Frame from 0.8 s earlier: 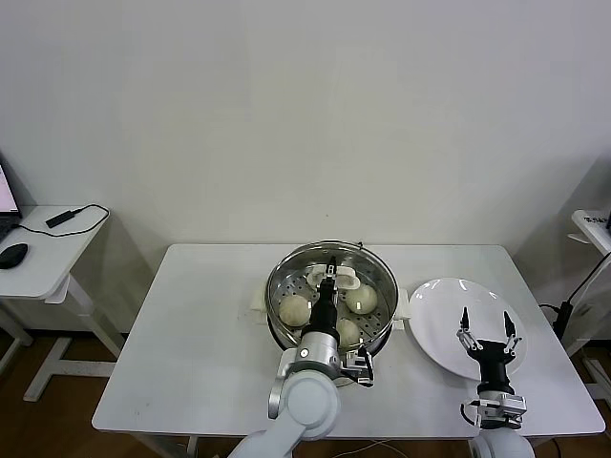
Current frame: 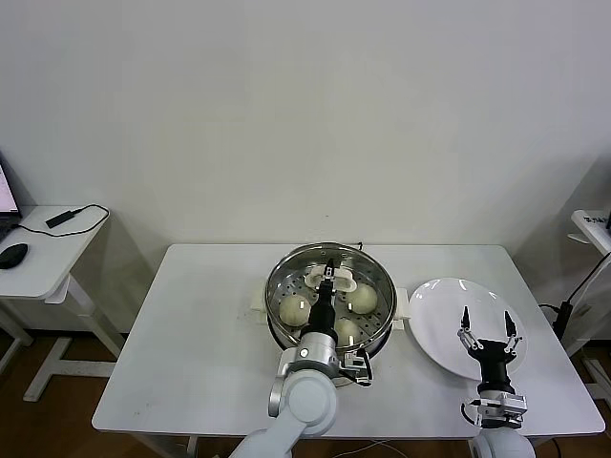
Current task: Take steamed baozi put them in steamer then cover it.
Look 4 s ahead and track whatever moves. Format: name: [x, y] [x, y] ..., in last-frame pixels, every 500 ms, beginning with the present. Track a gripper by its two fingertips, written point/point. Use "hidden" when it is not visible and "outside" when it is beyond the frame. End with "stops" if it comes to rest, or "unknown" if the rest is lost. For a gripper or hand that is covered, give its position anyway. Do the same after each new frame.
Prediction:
robot's left gripper: [332, 258]/[331, 262] [332, 260]/[331, 264] [332, 261]/[332, 265] [332, 256]/[330, 270] [329, 254]/[328, 282] [299, 250]/[308, 281] [229, 232]/[263, 254] [199, 252]/[237, 264] [185, 262]/[223, 272]
robot's right gripper: [510, 313]/[469, 307] [510, 312]/[470, 307] [511, 311]/[470, 306] [510, 311]/[469, 306] [509, 308]/[469, 302] [509, 308]/[468, 303] [496, 311]/[457, 307] [492, 315]/[454, 312] [490, 316]/[452, 313]

